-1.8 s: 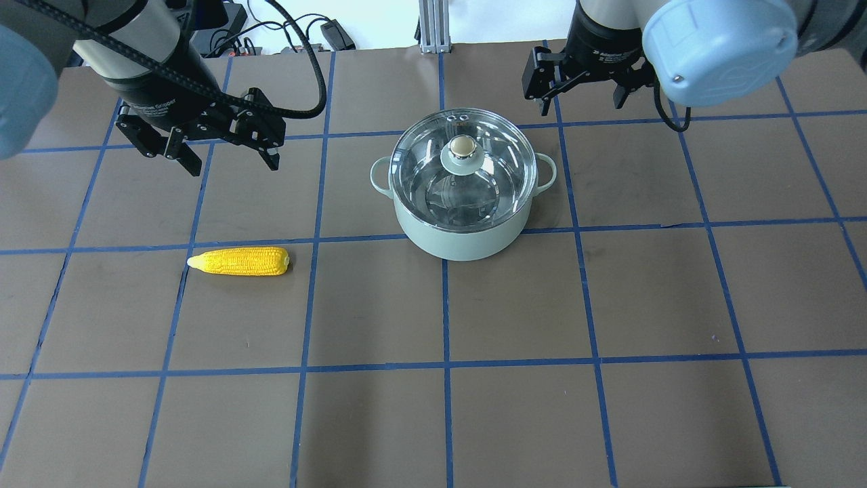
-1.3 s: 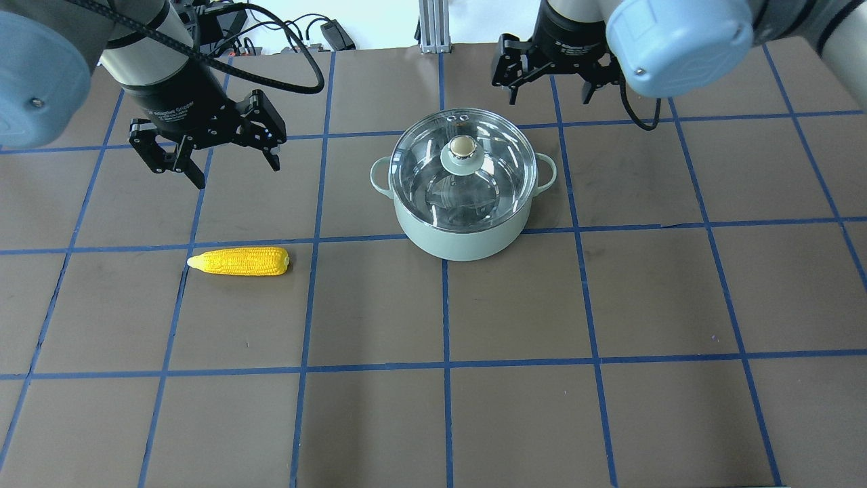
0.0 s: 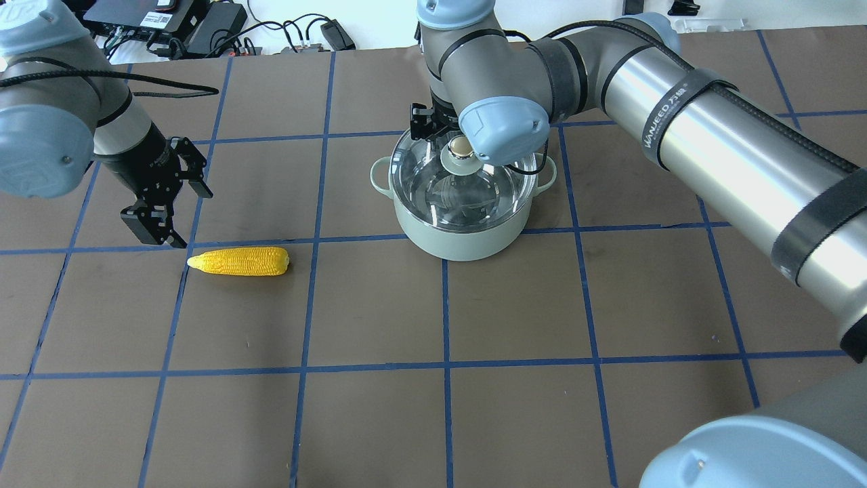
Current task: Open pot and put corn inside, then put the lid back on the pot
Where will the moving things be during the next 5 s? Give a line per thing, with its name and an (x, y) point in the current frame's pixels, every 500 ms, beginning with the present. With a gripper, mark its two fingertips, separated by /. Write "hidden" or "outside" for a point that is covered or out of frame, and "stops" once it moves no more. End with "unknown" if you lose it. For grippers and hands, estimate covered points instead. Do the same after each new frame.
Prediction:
yellow corn cob: (240, 262) (240, 262) (240, 262) (240, 262) (238, 260) (246, 232) (285, 180) (327, 134) (389, 137) (443, 141) (454, 153)
glass pot lid with knob: (462, 168) (462, 168) (462, 167) (492, 156) (565, 159) (609, 175) stops
robot's left gripper: (182, 244)/(206, 198) (220, 256)/(234, 212) (237, 276)/(248, 237) (232, 283)/(243, 246) (228, 282)/(234, 259) (219, 246)/(222, 233) (238, 175)/(242, 161) (317, 146)/(321, 131) (394, 148)/(396, 133) (431, 152)/(431, 137) (444, 164)/(443, 149)
robot's right gripper: (436, 150)/(489, 149) (438, 152)/(486, 151) (449, 152)/(477, 151) (468, 129)/(498, 128) (556, 131)/(594, 129) (587, 145)/(626, 145) stops

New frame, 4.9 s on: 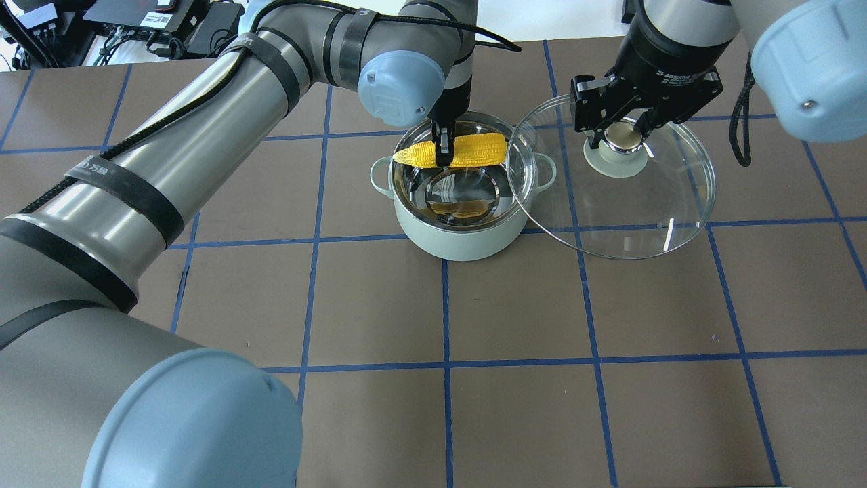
yellow corn cob: (452, 152) (459, 156) (458, 163) (462, 181) stops
glass pot lid with knob: (611, 176) (611, 176) (611, 176) (611, 176) (610, 175) (610, 172) (569, 156) (483, 150) (463, 155) (463, 162) (462, 165)
robot's left gripper: (442, 163)/(441, 148) (449, 167)/(448, 153) (448, 172)/(447, 158) (447, 180)/(445, 155) (444, 171)/(443, 127) (402, 160)/(416, 114) (306, 162)/(342, 121) (216, 146)/(276, 119) (203, 136)/(268, 120) (198, 132)/(264, 121) (194, 127)/(262, 119)
robot's right gripper: (592, 146)/(631, 144) (593, 146)/(632, 144) (593, 146)/(632, 144) (593, 147)/(632, 144) (593, 147)/(632, 144) (593, 144)/(631, 142) (563, 129)/(600, 129) (468, 125)/(500, 125) (449, 130)/(478, 131) (448, 137)/(476, 138) (448, 143)/(477, 144)

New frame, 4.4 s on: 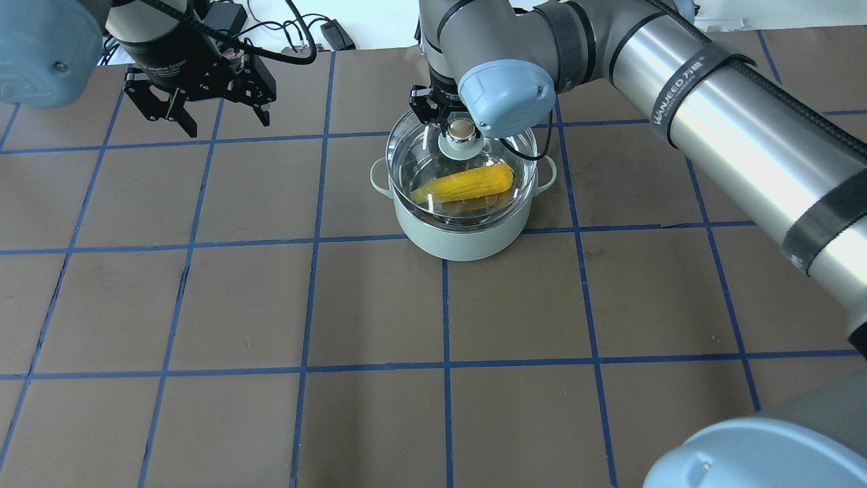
robot's right gripper: (448, 136)/(477, 137) (448, 141)/(476, 142) (448, 145)/(477, 146) (449, 148)/(477, 149) (449, 151)/(477, 152) (449, 152)/(477, 153) (449, 153)/(477, 154) (442, 152)/(485, 153) (454, 137)/(513, 138) (557, 148)/(631, 145) (592, 153)/(669, 145)

